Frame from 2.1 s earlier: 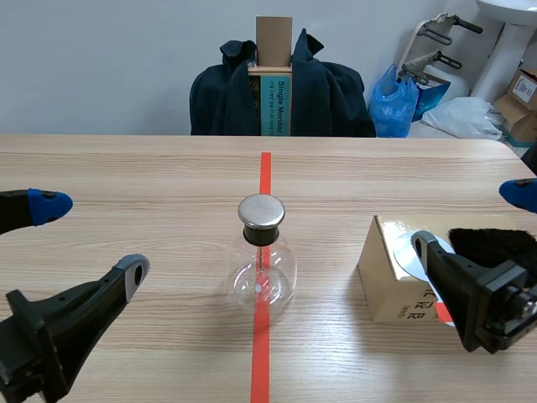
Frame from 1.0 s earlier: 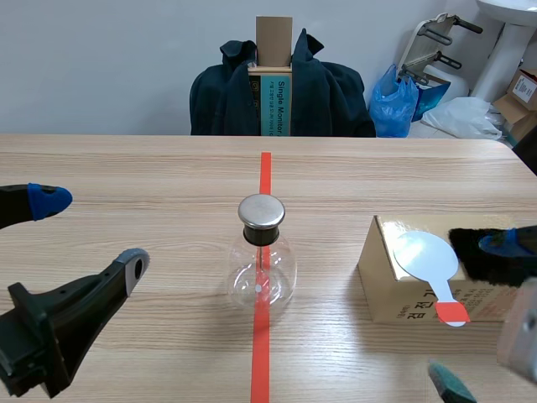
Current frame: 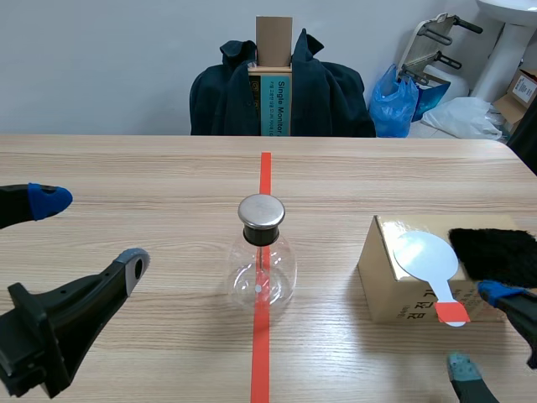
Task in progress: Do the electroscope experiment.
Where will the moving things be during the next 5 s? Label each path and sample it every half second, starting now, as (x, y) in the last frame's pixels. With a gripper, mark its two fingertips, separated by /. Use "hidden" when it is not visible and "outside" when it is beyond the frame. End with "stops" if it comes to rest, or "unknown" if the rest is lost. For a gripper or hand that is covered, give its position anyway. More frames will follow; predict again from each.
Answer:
white round plastic paddle with red-taped handle: (430, 268) (430, 268) (430, 268) (432, 266) (452, 233) (514, 123) hidden hidden (424, 27) (345, 117) (312, 158)
robot's left gripper: (65, 202)/(136, 251) (65, 202)/(136, 251) (66, 202)/(136, 251) (66, 202)/(136, 251) (66, 202)/(136, 251) (86, 246)/(109, 262) (121, 263)/(121, 263) (203, 291)/(203, 291) stops
robot's right gripper: (454, 353)/(488, 290) (442, 326)/(478, 265) (433, 316)/(456, 275) (443, 300)/(447, 293) (475, 273)/(476, 271) outside outside outside (434, 51)/(436, 49) (351, 154)/(351, 152) (329, 179)/(330, 178)

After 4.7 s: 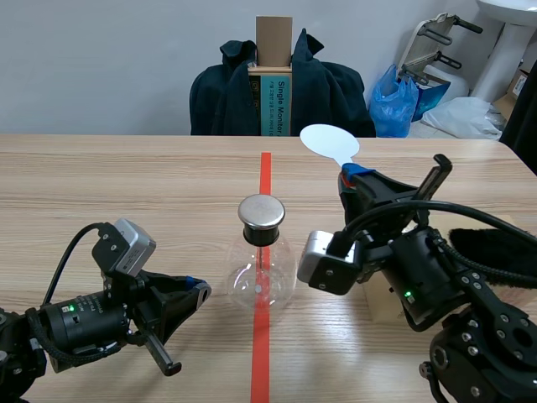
white round plastic paddle with red-taped handle: (333, 149) (298, 165) (275, 186) (256, 206) (280, 197) (324, 186) (295, 193) (263, 206) (271, 201) (305, 188) (381, 129)
robot's right gripper: (345, 171)/(346, 170) (316, 189)/(317, 188) (293, 224)/(293, 222) (284, 232)/(284, 231) (304, 222)/(305, 221) (340, 208)/(340, 207) (327, 209)/(327, 208) (290, 232)/(290, 231) (286, 236)/(287, 235) (323, 210)/(323, 209) (383, 159)/(384, 158)

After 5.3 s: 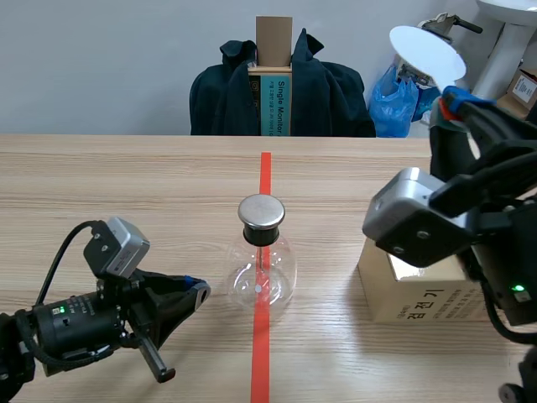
white round plastic paddle with red-taped handle: (431, 65) hidden hidden (535, 252) (521, 271) (515, 271) (491, 272) (519, 269) (500, 265) (509, 263) (517, 263)
robot's left gripper: (206, 289)/(206, 289) (141, 270)/(141, 270) (83, 270)/(83, 270) (63, 224)/(111, 310) stops
robot's right gripper: (447, 94)/(449, 92) outside outside outside outside (510, 314)/(511, 312) (532, 312)/(533, 310) (504, 311)/(505, 310) (508, 305)/(509, 304) outside (515, 298)/(516, 297)

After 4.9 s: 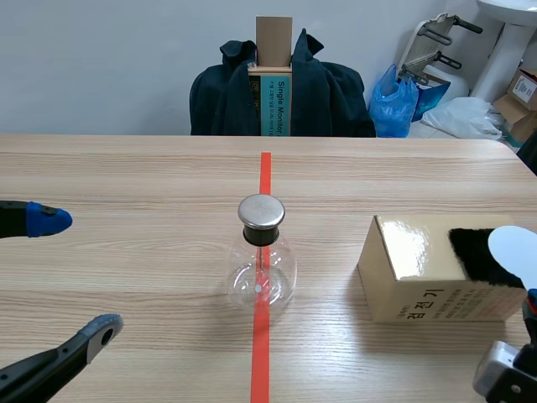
white round plastic paddle with red-taped handle: (524, 264) (493, 256) hidden hidden hidden (417, 2) (341, 117) (324, 186) (317, 191) (301, 196) (285, 202)
robot's left gripper: (63, 225)/(111, 311) (64, 225)/(111, 312) (64, 229)/(111, 315) (72, 244)/(111, 309) (166, 298)/(166, 298) (192, 280)/(192, 280) stops
robot's right gripper: (535, 299)/(535, 298) (510, 286)/(511, 284) outside outside outside outside (345, 162)/(346, 160) (341, 212)/(341, 211) (318, 219)/(319, 218) (294, 230)/(295, 229) (285, 238)/(285, 237)

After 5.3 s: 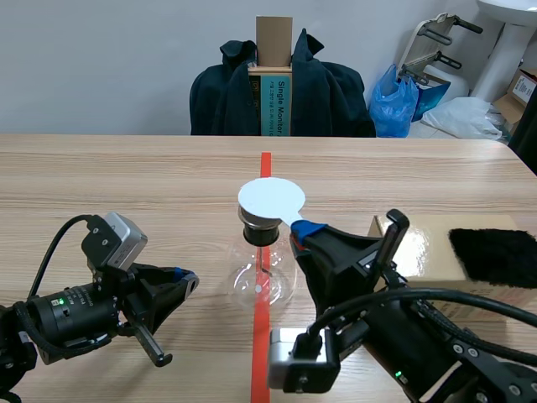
white round plastic paddle with red-taped handle: (275, 205) (305, 197) (335, 190) (284, 204) (259, 216) (297, 205) (335, 194) (339, 192) (292, 200) (263, 210) (257, 213)
robot's right gripper: (294, 233)/(295, 232) (340, 215)/(340, 214) (345, 214)/(345, 213) (302, 230)/(302, 229) (282, 243)/(282, 242) (293, 235)/(293, 234) (348, 213)/(349, 212) (357, 212)/(357, 210) (307, 225)/(307, 224) (281, 241)/(281, 239) (280, 241)/(280, 240)

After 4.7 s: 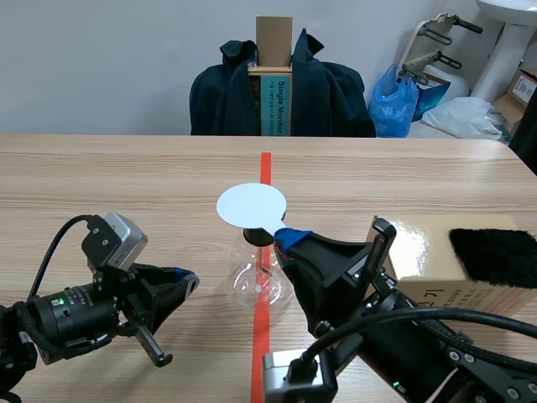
white round plastic paddle with red-taped handle: (257, 213) (258, 212) (258, 212) (258, 212) (309, 194) (329, 188) (309, 192) (316, 190) (323, 188) (350, 185) (294, 196)
robot's right gripper: (280, 241)/(280, 240) (280, 241)/(280, 240) (280, 241)/(280, 240) (281, 241)/(281, 240) (330, 215)/(330, 214) (357, 208)/(357, 207) (302, 227)/(302, 226) (291, 234)/(291, 233) (322, 218)/(323, 217) (358, 208)/(358, 207) (311, 223)/(312, 222)

